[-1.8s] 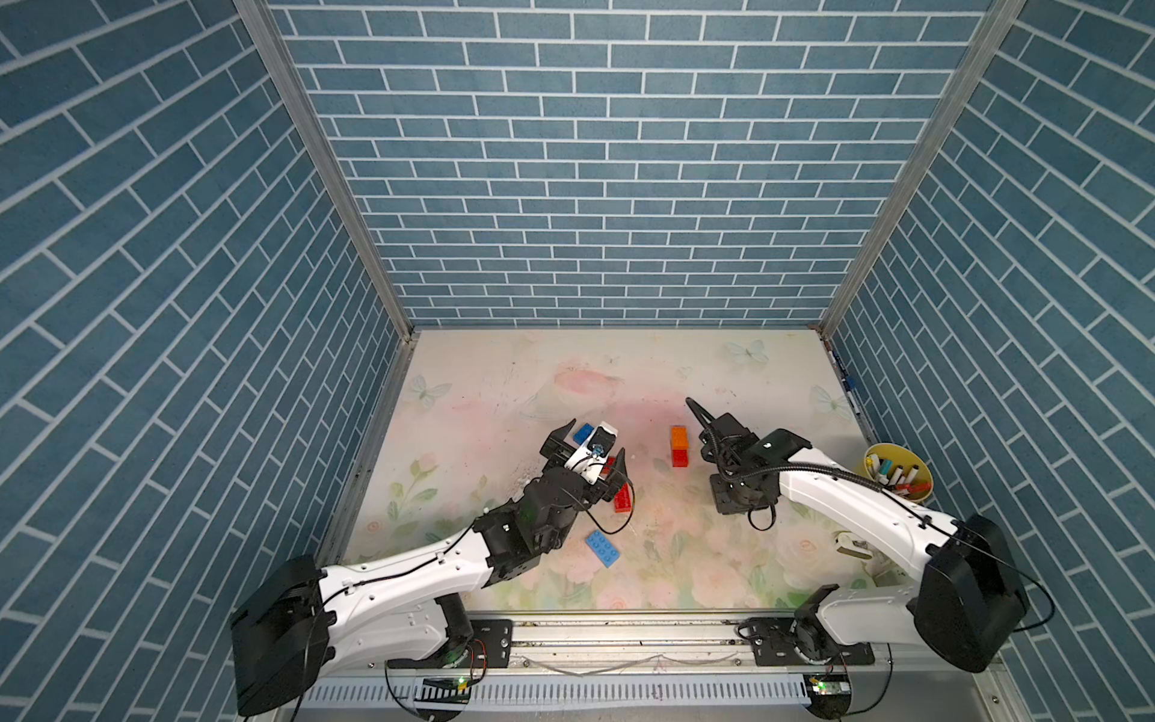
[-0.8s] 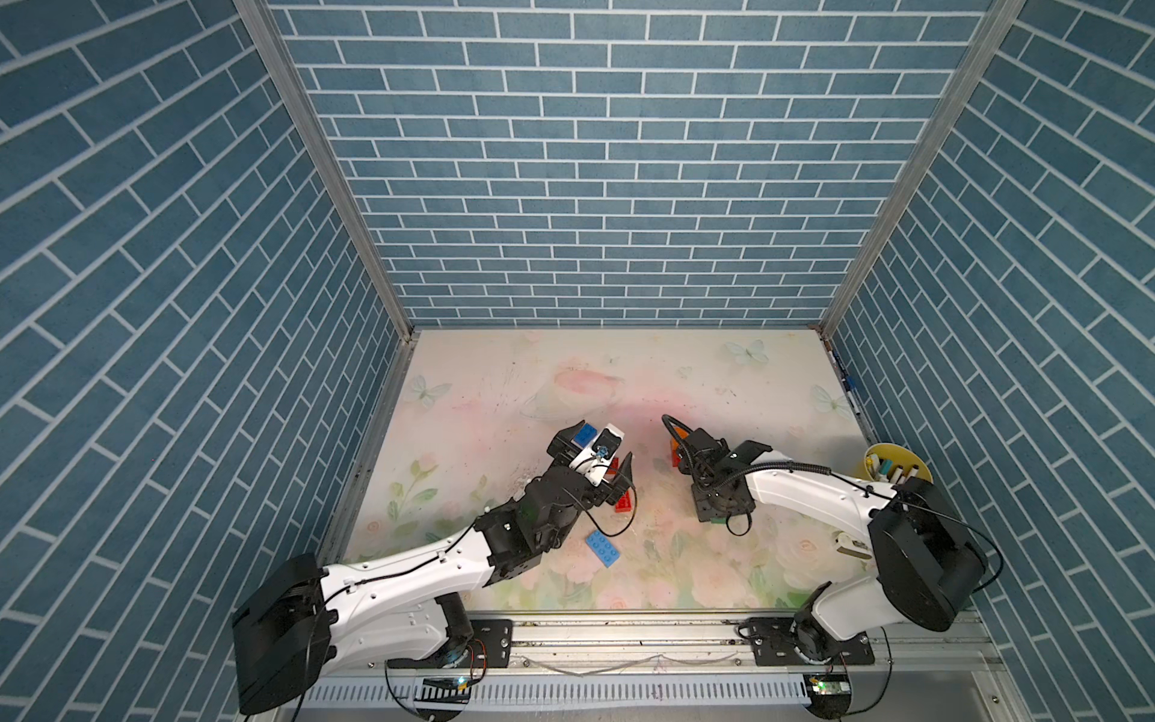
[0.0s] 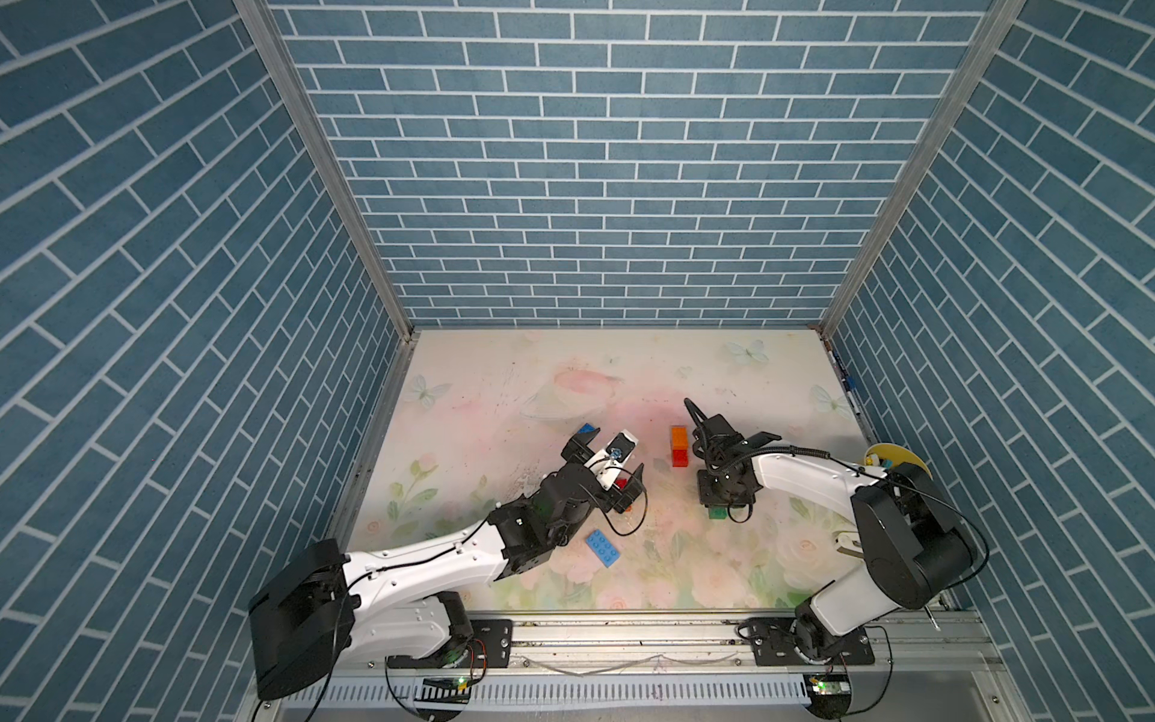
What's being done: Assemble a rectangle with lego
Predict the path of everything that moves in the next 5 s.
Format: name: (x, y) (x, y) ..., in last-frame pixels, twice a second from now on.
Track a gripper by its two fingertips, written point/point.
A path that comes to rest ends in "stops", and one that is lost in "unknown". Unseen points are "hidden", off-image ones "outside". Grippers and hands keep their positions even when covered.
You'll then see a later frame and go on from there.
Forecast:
dark green lego brick: (716, 509) (700, 480) (689, 473) (686, 466) stops
robot's right gripper: (708, 500)/(722, 501) (692, 475)/(706, 476) (680, 468)/(693, 468) (677, 461)/(690, 461) (675, 459)/(688, 459) (675, 460)/(688, 460) (675, 460)/(688, 459) (675, 457)/(689, 457) stops

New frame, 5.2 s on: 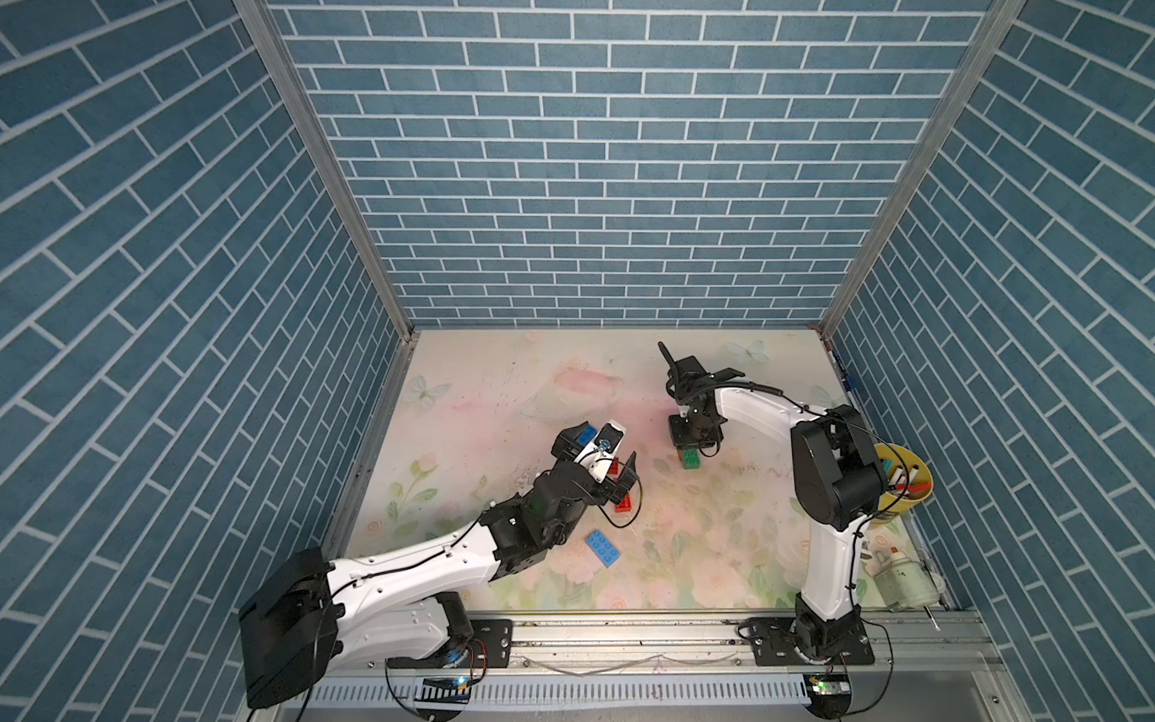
dark green lego brick: (689, 457) (700, 446) (707, 437) stops
long red lego brick: (605, 464) (605, 464) (605, 464) (605, 464) (605, 464) (608, 464) (616, 464) (625, 464) (628, 465) (630, 466) hidden
robot's left gripper: (589, 425)/(633, 454) (593, 424)/(637, 452) (566, 411)/(615, 421) (569, 404)/(608, 408) (578, 458)/(608, 437) (588, 469)/(605, 446) (596, 470)/(610, 449) (604, 464)/(615, 441) (605, 473)/(616, 449) (615, 474)/(625, 453) (616, 463)/(624, 451)
robot's right gripper: (679, 447)/(693, 446) (697, 430)/(711, 430) (693, 404)/(723, 405) (683, 457)/(712, 455) stops

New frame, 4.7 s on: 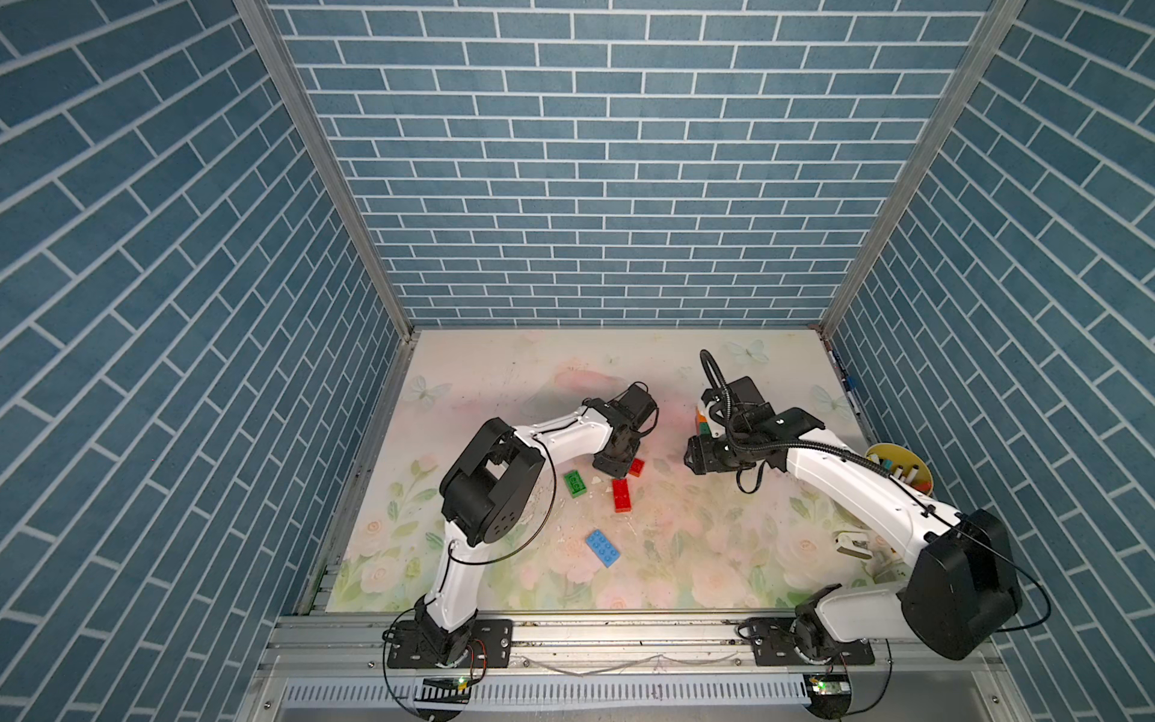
long red lego brick: (632, 466) hidden hidden (639, 408) (639, 405) (641, 405) (645, 406) (645, 406) (647, 405) stops
robot's left gripper: (620, 469)/(626, 456) (603, 452)/(614, 441) (596, 405)/(609, 404) (628, 394)/(634, 401) (635, 391)/(639, 397) (637, 389)/(641, 395) (642, 389)/(646, 396) (644, 392)/(648, 399) (641, 391)/(645, 398) (650, 387)/(655, 394) (652, 384)/(655, 392)
robot's right gripper: (685, 461)/(713, 458) (687, 443)/(713, 446) (670, 406)/(683, 409) (653, 403)/(657, 401) (647, 400)/(649, 396) (649, 400)/(651, 396) (655, 402)/(658, 398) (660, 405)/(665, 400) (665, 408)/(669, 400) (652, 413)/(656, 404) (652, 405)/(653, 398)

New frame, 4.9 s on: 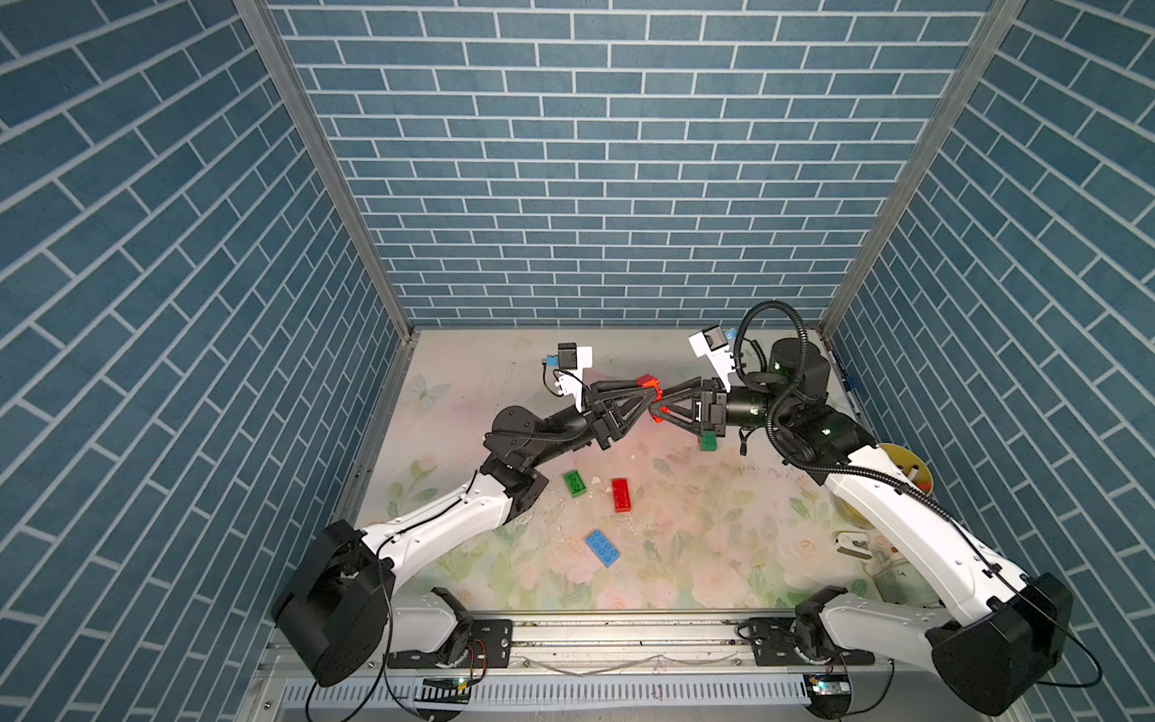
long red lego brick: (653, 401) (654, 400) (658, 400) (650, 419) hidden hidden (650, 440) stops
robot's left gripper: (651, 385)/(655, 392) (653, 383)/(656, 390) (645, 379)/(659, 398) (548, 370)/(593, 364) (533, 397)/(581, 393) (538, 406)/(585, 404) (540, 410)/(587, 409) (551, 419)/(596, 421) (570, 428)/(607, 438) (576, 427)/(596, 432) (572, 425)/(597, 432)
robot's right gripper: (651, 406)/(653, 398) (652, 404)/(652, 398) (652, 406)/(656, 403) (648, 426)/(659, 424) (654, 436)/(667, 434) (649, 445)/(662, 442) (641, 444)/(657, 441) (642, 428)/(666, 425) (671, 417)/(698, 417) (680, 420)/(707, 421) (680, 420)/(706, 421)

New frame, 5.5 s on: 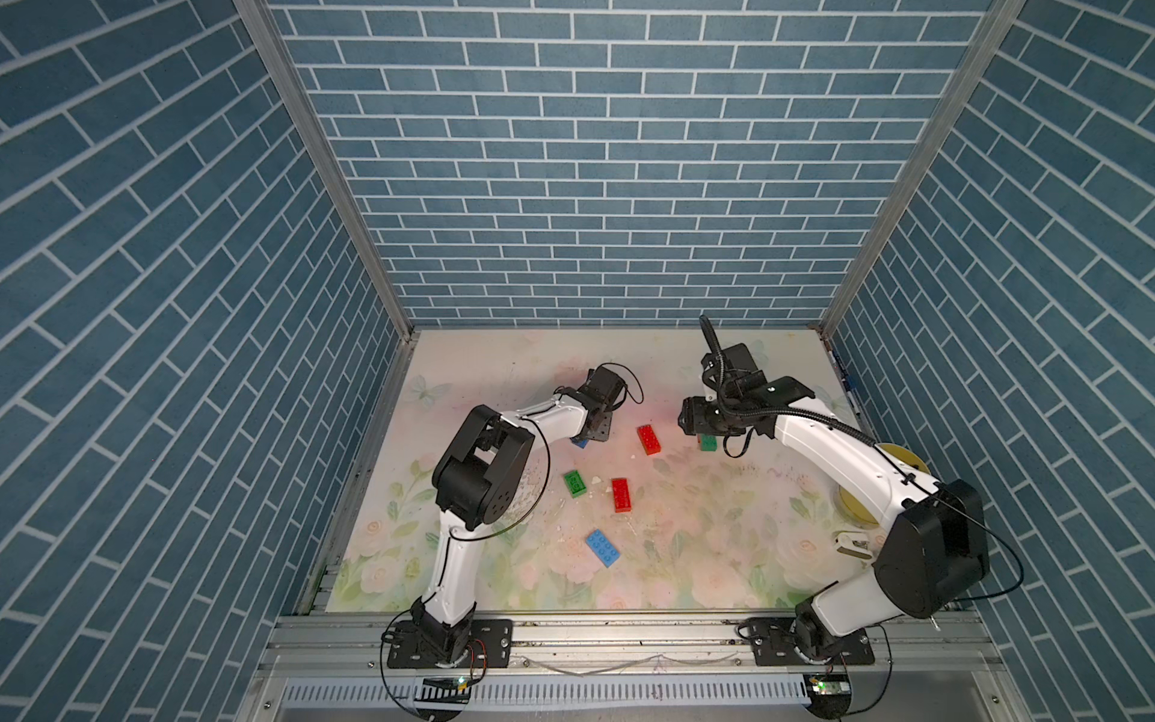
small dark blue lego brick: (583, 437) (584, 445) (609, 458) (657, 479) (655, 495) (655, 495) (655, 495) (655, 495) (655, 495) (652, 487) (650, 468)
robot's left gripper: (576, 424)/(595, 428) (579, 428)/(592, 429) (610, 435)/(625, 435) (655, 466)/(670, 465) (645, 479)/(674, 476) (605, 405)/(641, 400) (514, 423)/(556, 415) stops
robot's right gripper: (680, 421)/(707, 422) (682, 422)/(709, 423) (692, 426)/(720, 427) (714, 424)/(743, 428) (716, 427)/(745, 431) (693, 432)/(723, 433) (663, 469)/(693, 467) (643, 486)/(672, 483) (645, 490)/(664, 489) (645, 488)/(659, 486) (652, 422)/(665, 420)

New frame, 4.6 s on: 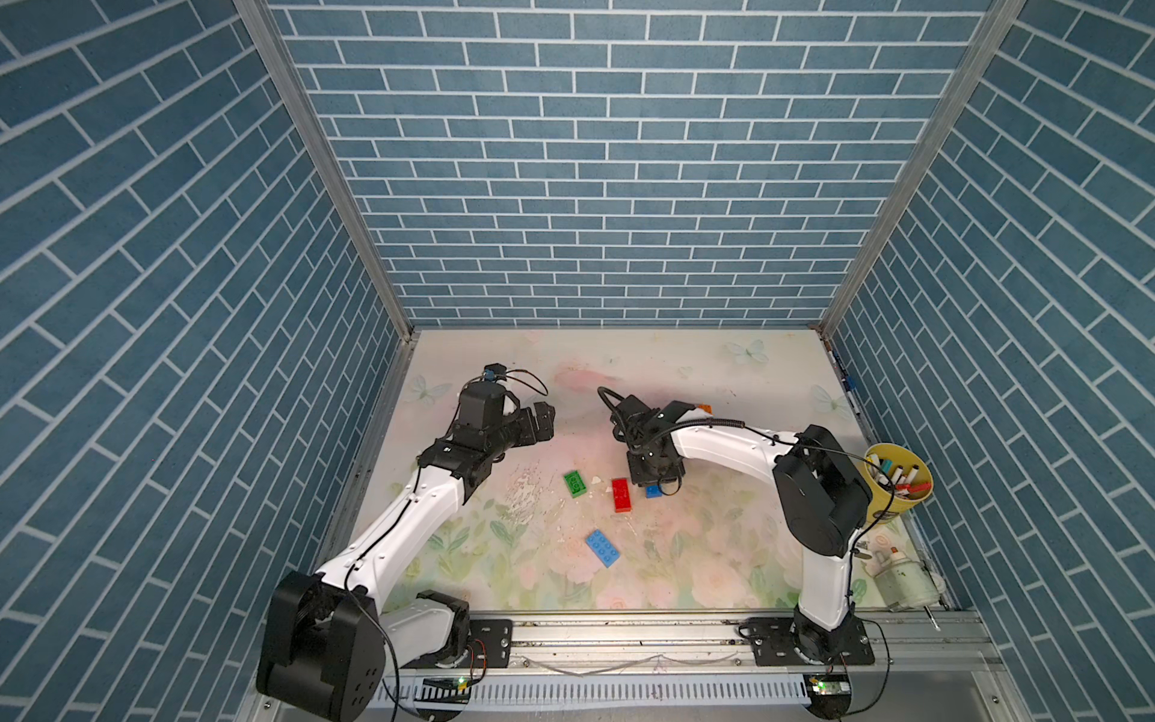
small dark blue lego brick: (652, 486) (650, 464) (649, 442) (648, 430) (648, 430) (648, 430) (648, 430) (648, 430) (647, 429) (646, 427) (654, 436)
robot's right gripper: (644, 479)/(658, 477) (648, 425)/(661, 422) (639, 427)/(651, 424) (638, 425)/(650, 421) (636, 424)/(647, 420) (636, 426)/(647, 421) (636, 426)/(647, 422) (636, 426)/(648, 422) (638, 428)/(650, 425) (635, 421)/(647, 419) (642, 431)/(654, 428)

